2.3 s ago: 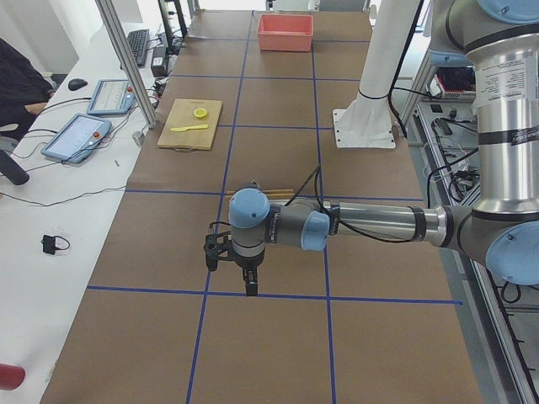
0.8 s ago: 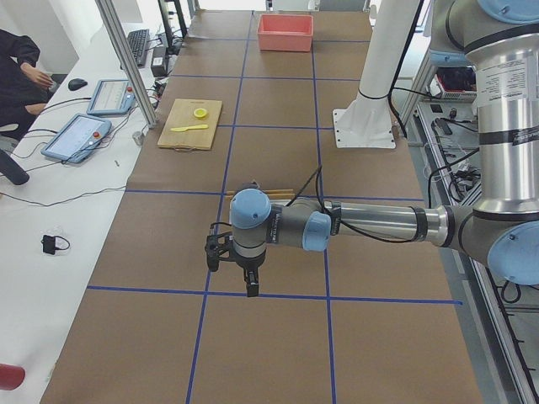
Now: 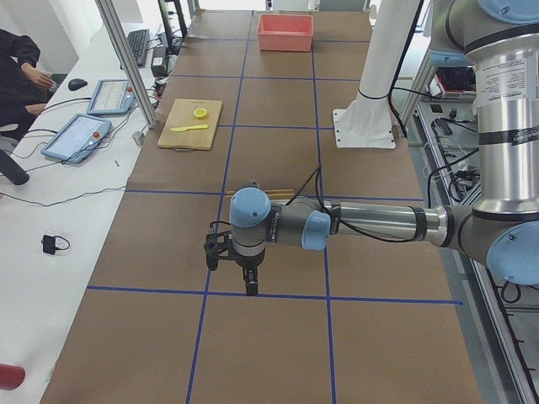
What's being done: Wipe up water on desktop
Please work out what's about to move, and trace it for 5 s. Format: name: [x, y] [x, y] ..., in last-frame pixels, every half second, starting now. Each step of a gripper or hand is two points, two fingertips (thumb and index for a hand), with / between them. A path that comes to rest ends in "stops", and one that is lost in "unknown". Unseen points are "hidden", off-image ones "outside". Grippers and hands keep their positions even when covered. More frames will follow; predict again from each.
pink and grey cloth: [251, 199] [251, 199] [251, 199] [250, 201] [249, 204] [248, 207] [248, 207] [247, 207] [246, 207] [243, 206] [232, 199]
human hand on the right: [48, 77]/[52, 85] [49, 83]/[53, 89] [50, 89]/[54, 92] stops
robot's left gripper: [250, 291]/[248, 262] [249, 289]/[246, 260] [235, 272]/[234, 244] [224, 241]/[219, 213] [233, 221]/[225, 197] [236, 209]/[227, 187] [237, 206]/[229, 186] [239, 204]/[233, 190] [239, 201]/[237, 196] [239, 197]/[238, 196] [227, 190]/[226, 188]
robot's right gripper: [271, 9]/[274, 3] [270, 9]/[274, 3] [269, 7]/[271, 1] [265, 6]/[267, 0] stops

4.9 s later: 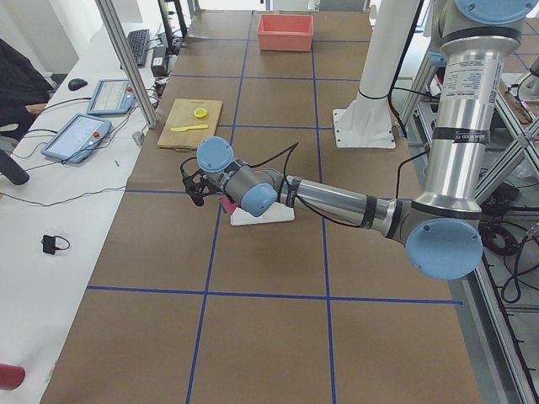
pink and grey cloth: [232, 202] [232, 174] [231, 145] [232, 120] [247, 110] [261, 99] [271, 94] [275, 93] stops
green-handled reacher stick: hidden hidden hidden [89, 40] [94, 41] [99, 42] stops
human hand on the left: [44, 104]/[47, 108] [48, 94]/[52, 97] [52, 83]/[57, 86] [55, 75]/[61, 78] [55, 79]/[59, 83] [54, 83]/[56, 88] [53, 84]/[56, 90] [51, 88]/[55, 92] [48, 94]/[51, 98] [45, 101]/[48, 104] outside
human hand on the right: [50, 91]/[53, 93] [53, 85]/[57, 87] [56, 79]/[61, 82] [59, 73]/[65, 76] [62, 69]/[68, 73] [65, 65]/[71, 69] [60, 74]/[65, 78] [55, 83]/[59, 87] [54, 83]/[57, 89] stops
robot's left gripper: [228, 191]/[227, 190] [211, 155]/[210, 154] [212, 126]/[211, 125] [227, 109]/[226, 109] [239, 97]/[238, 97] [255, 89]/[254, 89] [267, 86]/[266, 86] [271, 86]/[270, 86] stops
robot's right gripper: [263, 6]/[264, 1] [259, 8]/[258, 5] [255, 20]/[248, 17] [252, 34]/[242, 30] [264, 58]/[253, 55] [277, 73]/[264, 70] [278, 76]/[265, 73] [279, 76]/[265, 73] [276, 78]/[267, 76] [273, 79]/[270, 78] [272, 78]/[271, 78]

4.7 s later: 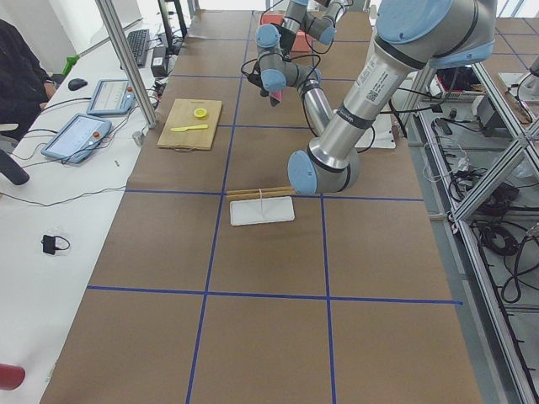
pink and grey cloth: [275, 93] [277, 88] [278, 82] [274, 64] [274, 55] [281, 65] [288, 74] [294, 81] [284, 76] [273, 70] [262, 63]
robot's left gripper: [272, 85]/[271, 85] [273, 86]/[270, 85] [271, 94]/[255, 85] [253, 101]/[236, 88] [235, 124]/[221, 107] [230, 148]/[218, 128] [225, 155]/[213, 135] [222, 159]/[210, 138] stops
robot's right gripper: [272, 79]/[271, 78] [272, 78]/[271, 78] [277, 70]/[276, 69] [269, 55]/[268, 55] [267, 45]/[266, 45] [278, 52]/[277, 52] [285, 70]/[284, 70] [296, 80]/[295, 79] [286, 78]/[285, 77] [266, 70]/[266, 69] [253, 59]/[252, 59]

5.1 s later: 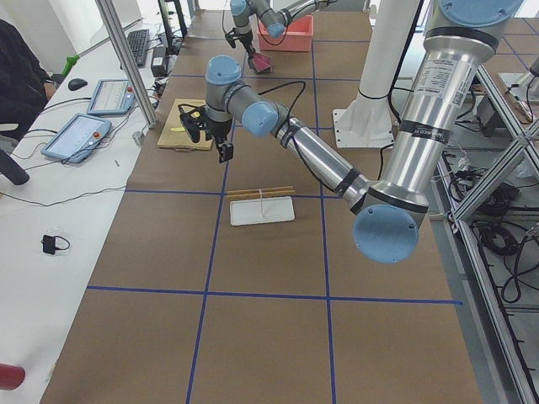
pink and grey cloth: [260, 62] [272, 75] [281, 83] [284, 80] [287, 77] [272, 60] [256, 42] [257, 23] [262, 7] [268, 18] [274, 29]
robot's left gripper: [222, 162]/[209, 141] [220, 166]/[208, 146] [217, 171]/[204, 150] [216, 171]/[203, 150] [215, 169]/[203, 149] [215, 170]/[203, 149] [212, 177]/[201, 156] [216, 222]/[212, 198] [226, 276]/[226, 248] [231, 288]/[230, 259] [231, 290]/[231, 260]
robot's right gripper: [252, 59]/[252, 59] [261, 74]/[260, 73] [286, 83]/[285, 83] [295, 83]/[294, 82] [278, 74]/[278, 73] [262, 61]/[261, 60] [250, 38]/[249, 38] [248, 11]/[247, 10] outside [280, 3]/[280, 2] [278, 6]/outside

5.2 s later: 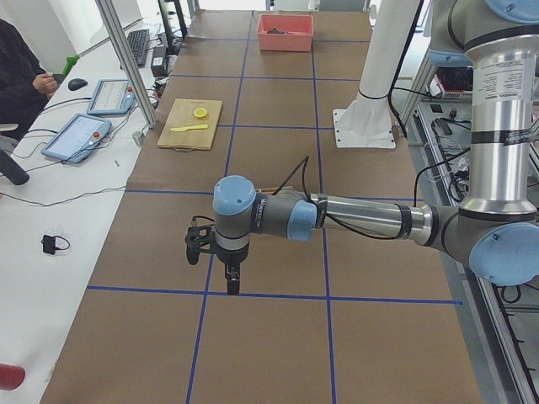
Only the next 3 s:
human hand on the left: [51, 74]/[56, 81] [61, 82]/[67, 83] [71, 90]/[79, 85] stops
robot's left gripper: [232, 291]/[231, 262] [233, 295]/[231, 265] [233, 299]/[231, 269] [235, 300]/[232, 270] [236, 300]/[233, 270] [244, 302]/[241, 272] [246, 297]/[242, 267]

